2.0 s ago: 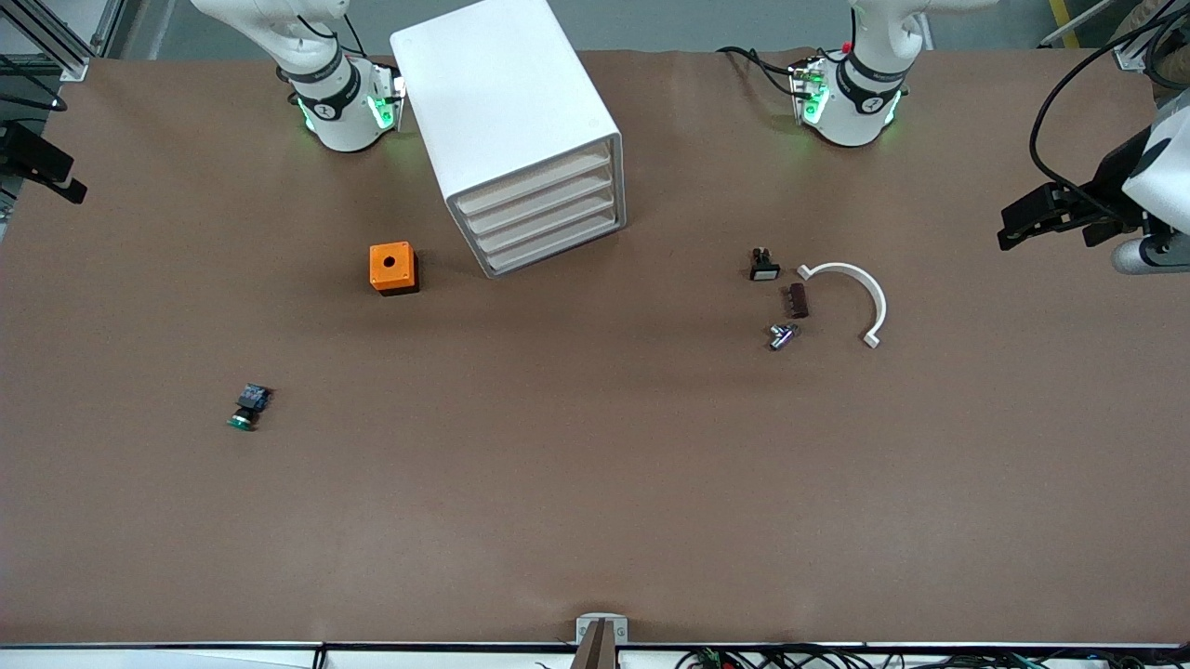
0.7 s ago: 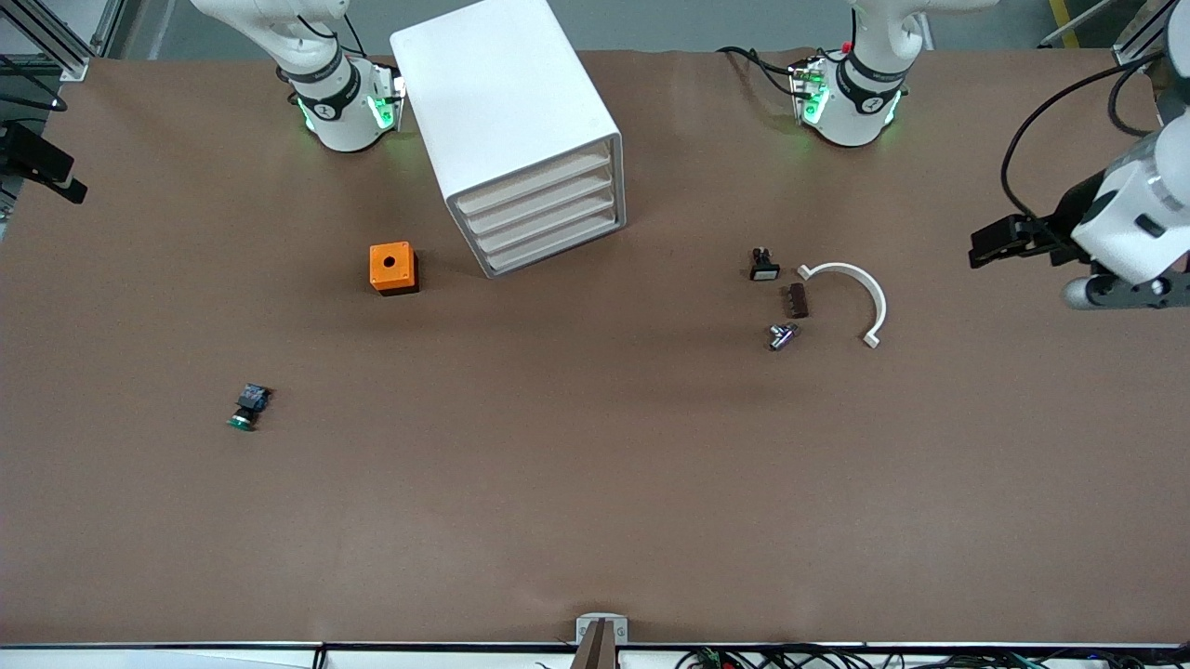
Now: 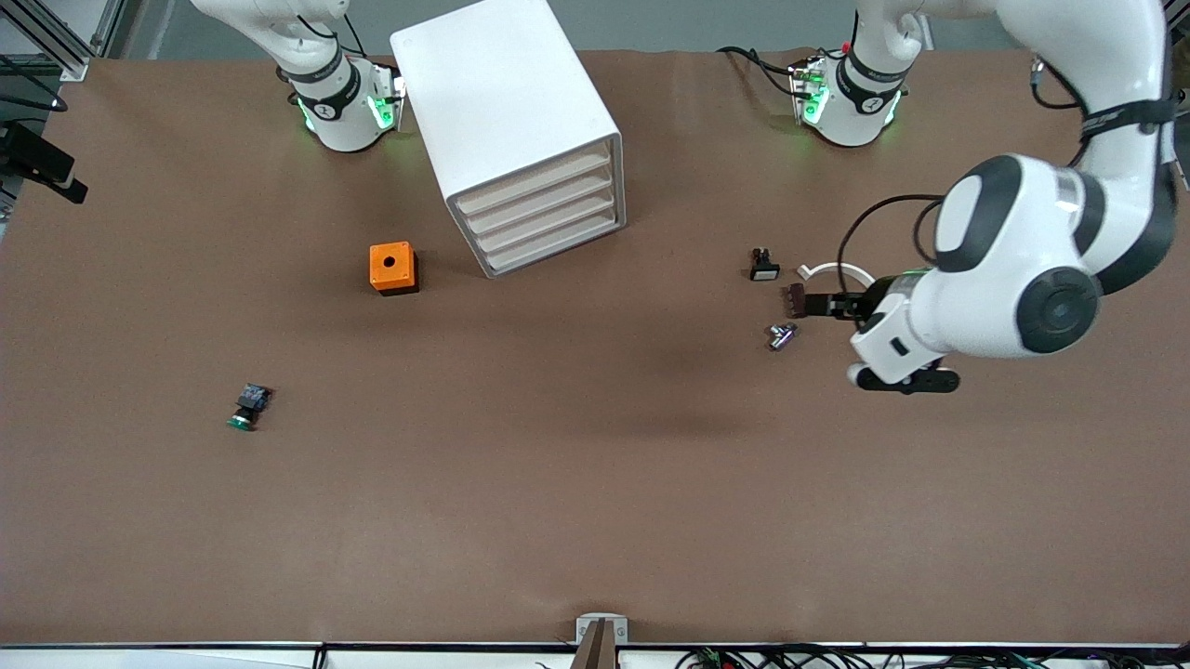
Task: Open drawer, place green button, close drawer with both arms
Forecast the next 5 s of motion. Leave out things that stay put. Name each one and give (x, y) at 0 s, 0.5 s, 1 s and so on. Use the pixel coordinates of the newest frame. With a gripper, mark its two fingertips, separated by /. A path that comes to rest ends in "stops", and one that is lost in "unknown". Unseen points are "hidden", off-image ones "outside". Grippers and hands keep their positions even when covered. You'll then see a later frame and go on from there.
robot's left gripper: (810, 306)/(869, 307) (739, 305)/(795, 296) (683, 296)/(732, 270) (638, 278)/(675, 240) (608, 276)/(632, 231) (599, 280)/(607, 237) (596, 267)/(599, 230) (586, 240)/(590, 207) (584, 220)/(586, 202) (581, 193)/(583, 180) (583, 186)/(583, 181)
robot's right gripper: (1, 191)/(81, 197) (0, 191)/(81, 197) (1, 191)/(81, 197) outside/(80, 200) outside/(80, 200) outside/(80, 200) outside/(80, 200) outside/(80, 200) outside/(73, 200) outside/(67, 203) (55, 261)/(120, 271)

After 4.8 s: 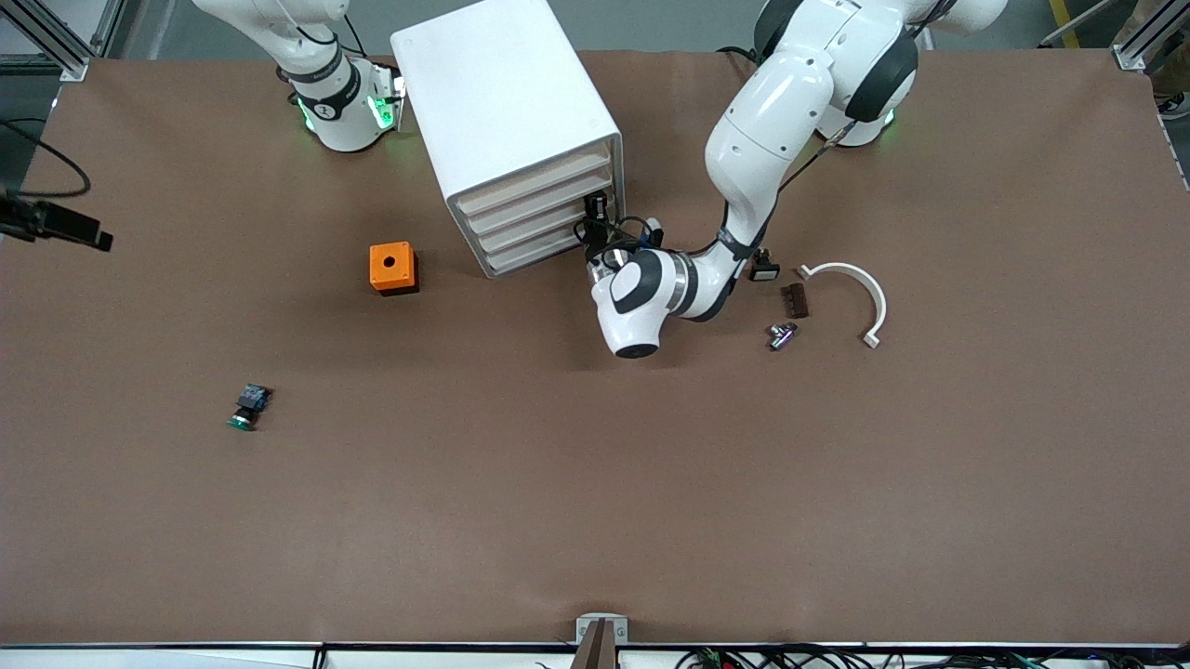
green push button: (249, 407) (249, 407) (249, 407) (249, 407) (249, 407) (249, 407) (249, 407) (276, 384) (342, 354) (444, 328) (520, 315)
white drawer: (526, 182) (528, 186) (538, 210) (548, 235) (557, 254) (559, 258) stops
robot's left gripper: (583, 185)/(583, 181) (585, 192)/(585, 188) (590, 225)/(590, 220) (593, 260)/(593, 255) (598, 295)/(598, 288) (600, 304)/(600, 285) (608, 331)/(608, 300) (599, 360)/(608, 315) (592, 362)/(613, 310) (590, 363)/(621, 318) (595, 369)/(637, 338)
robot's right gripper: (38, 234)/(108, 243) (62, 289)/(121, 302) (152, 330)/(194, 353) (203, 349)/(242, 372) (219, 367)/(258, 388) (227, 379)/(265, 399) (236, 387)/(265, 400) (242, 376)/(260, 386) (363, 324)/(377, 341) (456, 304)/(467, 324) (539, 296)/(548, 317)

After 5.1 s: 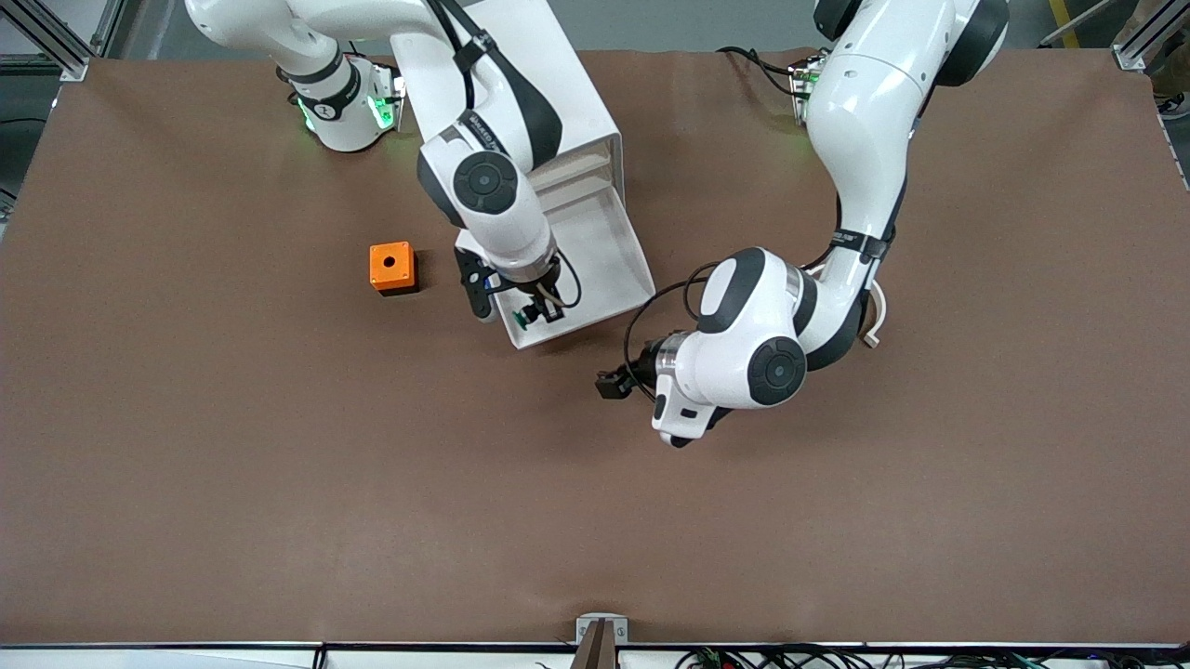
green push button: (535, 312) (573, 286) (571, 294) (573, 301) (574, 303) (575, 303) (575, 303) (575, 303) (575, 303) hidden hidden
white drawer: (562, 264) (562, 264) (562, 264) (562, 264) (562, 264) (562, 264) (562, 264) (562, 264) (561, 262) (555, 248) (543, 221)
robot's left gripper: (602, 377)/(646, 348) (630, 393)/(676, 367) (638, 405)/(686, 382) (629, 396)/(677, 375) (625, 398)/(674, 377) (629, 405)/(675, 379) (621, 395)/(667, 371) (587, 363)/(634, 344) (566, 338)/(613, 323) (557, 327)/(603, 313) (529, 290)/(576, 279)
robot's right gripper: (549, 291)/(557, 312) (584, 270)/(592, 290) (582, 276)/(589, 296) (585, 284)/(591, 304) (581, 280)/(593, 317) (552, 275)/(588, 312) (407, 328)/(462, 349) (223, 348)/(285, 357) (69, 342)/(133, 343) (9, 294)/(79, 296) outside/(70, 278)

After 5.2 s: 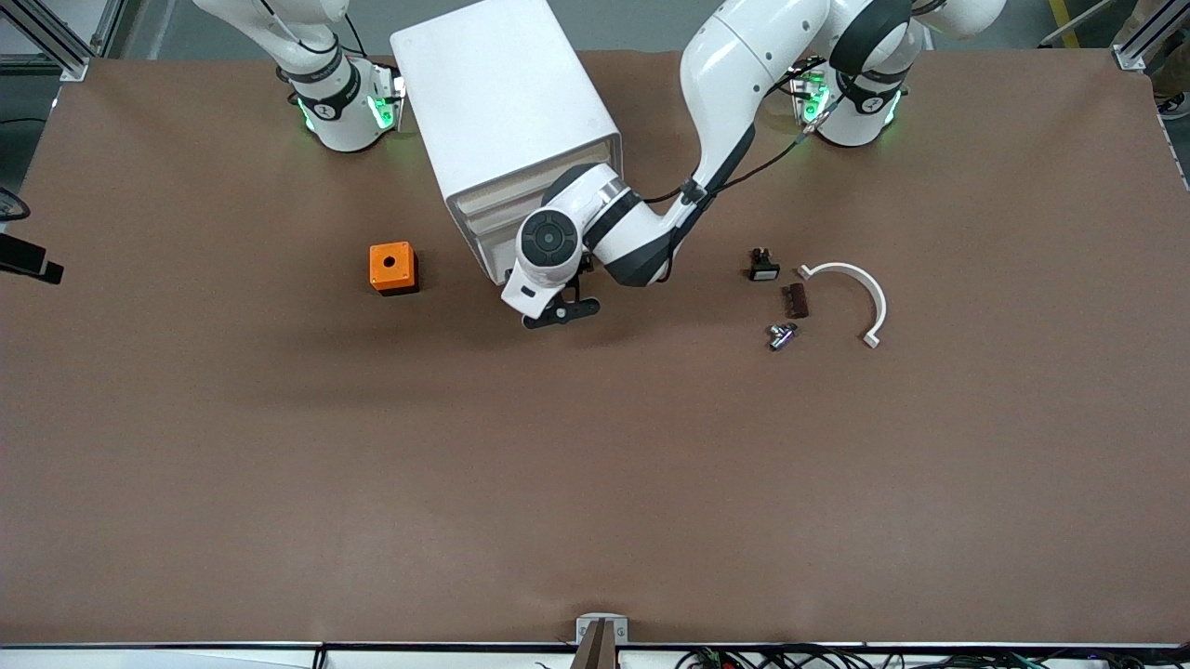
white drawer: (537, 208) (526, 184) stops
robot's left gripper: (524, 281)/(570, 270) (514, 256)/(560, 246) (515, 253)/(560, 243) (516, 261)/(561, 250) (539, 306)/(585, 289) (581, 355)/(626, 332) (623, 391)/(667, 361) (702, 409)/(754, 387) (809, 340)/(873, 333) (913, 271)/(979, 274) (960, 249)/(1029, 254)
robot's right gripper: outside/(57, 275) outside/(55, 236) outside/(61, 214) outside/(75, 201) stops

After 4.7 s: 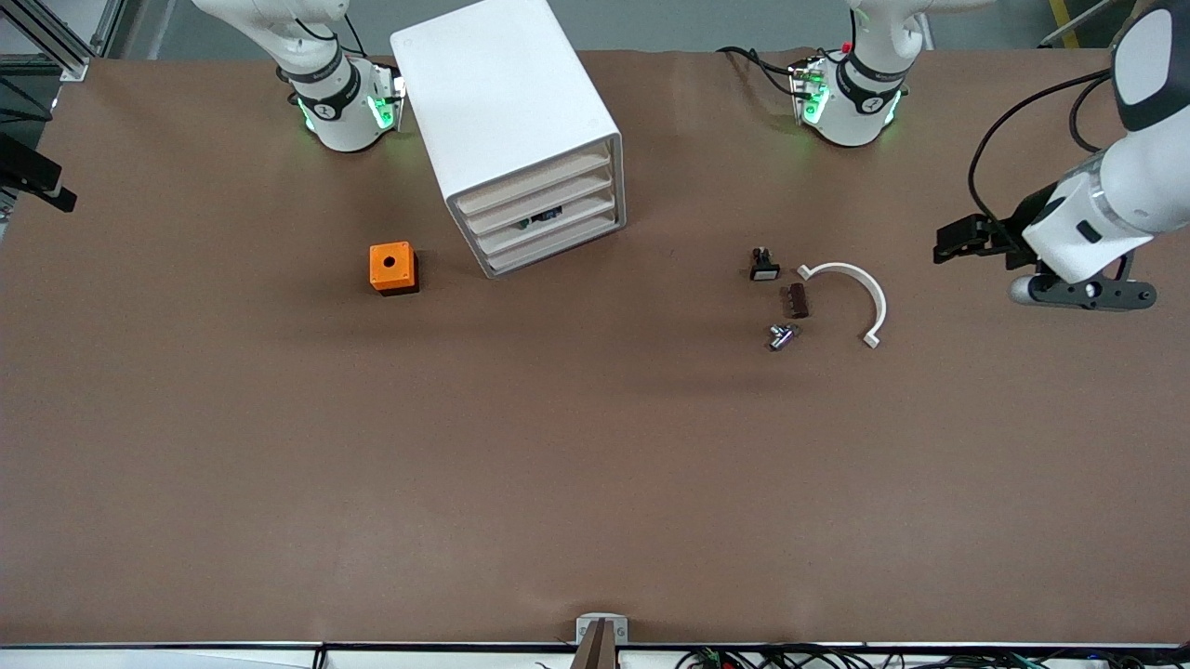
robot's left gripper: (936, 258)/(1002, 263) (969, 249)/(1039, 254) (970, 247)/(1048, 252) (975, 248)/(1055, 252) (983, 256)/(1061, 259) (985, 260)/(1063, 262) (1001, 260)/(1080, 261) (1016, 262)/(1095, 261) (1011, 262)/(1091, 262) (1008, 272)/(1086, 271) (1017, 271)/(1097, 270)

